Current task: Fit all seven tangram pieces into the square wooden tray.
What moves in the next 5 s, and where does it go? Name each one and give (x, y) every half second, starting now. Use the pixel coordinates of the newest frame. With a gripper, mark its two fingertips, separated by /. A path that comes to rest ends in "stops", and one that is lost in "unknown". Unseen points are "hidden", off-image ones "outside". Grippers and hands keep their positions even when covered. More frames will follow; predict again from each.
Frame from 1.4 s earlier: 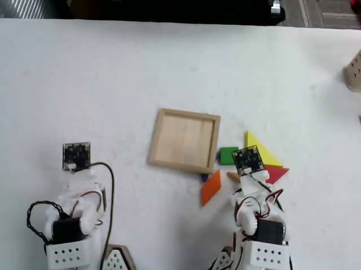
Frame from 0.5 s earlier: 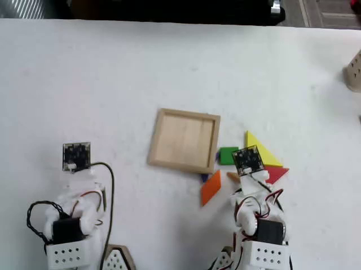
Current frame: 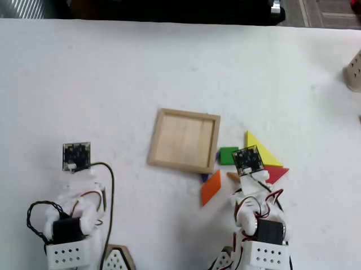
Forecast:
square wooden tray: (184, 141) (184, 141) (184, 141) (184, 141) (184, 141) (184, 141) (174, 141) (163, 142) (158, 143) stops
left gripper: (82, 168)/(89, 168) (97, 160)/(109, 161) (112, 152)/(130, 155) (126, 143)/(147, 147) (138, 138)/(157, 142) (147, 138)/(162, 141) (140, 138)/(151, 141) (129, 139)/(137, 140) (118, 139)/(131, 140) (116, 140)/(134, 142) (115, 146)/(133, 148)
right gripper: (248, 170)/(243, 172) (253, 171)/(248, 172) (259, 171)/(253, 172) (263, 172)/(257, 172) (263, 172)/(257, 172) (264, 172)/(259, 173) (265, 172)/(259, 173) (265, 172)/(259, 173) (265, 172)/(259, 173) (265, 172)/(259, 173) (260, 167)/(245, 170)

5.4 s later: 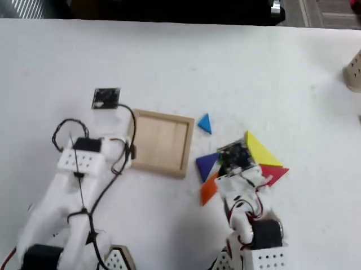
purple triangle: (206, 165) (206, 165) (206, 165) (206, 165) (207, 163) (217, 152) (223, 146) (219, 142) (216, 140) stops
green square: (229, 156) hidden hidden hidden hidden (237, 155) (237, 155) (236, 153) (235, 151) stops
right gripper: (236, 161)/(220, 167) (222, 159)/(206, 169) (222, 165)/(203, 169) (219, 166)/(200, 168) (215, 160)/(198, 163) (220, 143)/(202, 150) (223, 134)/(204, 142) (220, 131)/(201, 137) (215, 129)/(198, 135) (214, 130)/(197, 136) (218, 130)/(200, 135)

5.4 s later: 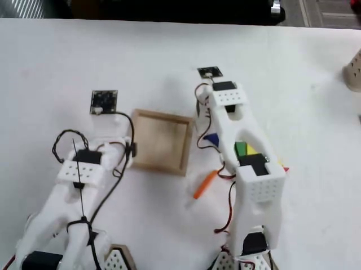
purple triangle: (217, 140) (220, 141) (223, 142) (226, 148) (228, 151) (224, 142) (192, 135) (151, 137) stops
green square: (237, 150) (241, 149) (243, 149) (249, 150) (255, 152) (255, 153) (255, 153) (255, 153) (255, 153) hidden (255, 153)
large yellow triangle: (259, 153) (262, 152) (264, 151) (270, 151) (276, 150) stops
left gripper: (118, 146)/(135, 146) (118, 146)/(135, 146) (117, 146)/(133, 146) (116, 146)/(133, 146) (116, 146)/(133, 146) (112, 143)/(129, 142) (92, 131)/(111, 125) (76, 127)/(92, 115) (78, 123)/(95, 111) (86, 126)/(102, 116) (102, 133)/(118, 124)
right gripper: (221, 130)/(203, 134) (226, 134)/(208, 137) (228, 138)/(211, 141) (232, 139)/(217, 142) (235, 138)/(222, 142) (229, 129)/(219, 132) (196, 122)/(186, 126) (155, 123)/(146, 129) (164, 118)/(150, 125) (223, 147)/(208, 154) (254, 176)/(240, 185)

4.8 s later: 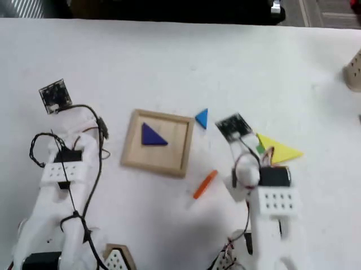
purple triangle: (152, 137) (152, 137) (152, 137) hidden hidden (155, 142) (143, 144) (144, 146) (144, 148) (145, 150) (146, 151)
left gripper: (88, 130)/(104, 120) (122, 137)/(139, 130) (132, 138)/(146, 132) (161, 136)/(177, 136) (170, 133)/(187, 134) (161, 135)/(175, 135) (145, 132)/(161, 132) (140, 129)/(155, 130) (134, 127)/(149, 128) (132, 127)/(148, 130) (144, 143)/(161, 145)
right gripper: (252, 168)/(237, 177) (257, 188)/(243, 196) (257, 188)/(243, 196) (255, 189)/(242, 197) stops

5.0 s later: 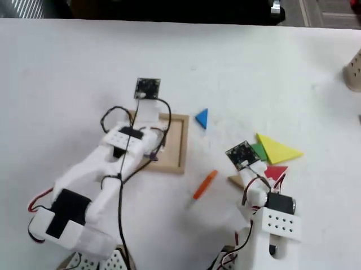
purple triangle: (146, 151) (135, 157) (134, 157) hidden hidden hidden hidden (134, 157) stops
left gripper: (144, 143)/(161, 145) (134, 147)/(150, 148) (126, 140)/(143, 142) (135, 152)/(151, 159) (136, 153)/(152, 159) (134, 152)/(149, 158) (131, 150)/(147, 157) (124, 146)/(140, 153) (110, 141)/(127, 143) stops
right gripper: (254, 189)/(240, 197) (254, 189)/(240, 197) (254, 189)/(240, 197) (254, 189)/(240, 197) (254, 189)/(240, 197) (254, 189)/(241, 197) (255, 189)/(241, 197) (255, 186)/(241, 194) (244, 180)/(236, 193) (222, 180)/(222, 198) (210, 178)/(211, 197)

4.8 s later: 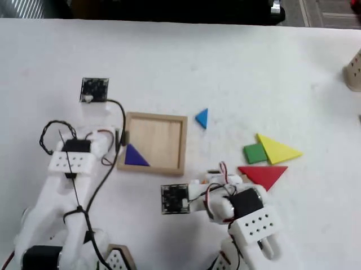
orange parallelogram: (205, 184) (202, 187) (199, 189) hidden hidden hidden hidden hidden hidden (217, 174) hidden
right gripper: (210, 178)/(212, 197) (210, 178)/(210, 197) (211, 178)/(209, 196) (209, 178)/(208, 195) (205, 176)/(207, 192) (205, 175)/(207, 190) (209, 173)/(209, 188) (212, 172)/(211, 186) (218, 170)/(216, 184) (219, 168)/(218, 182) (217, 152)/(210, 163)

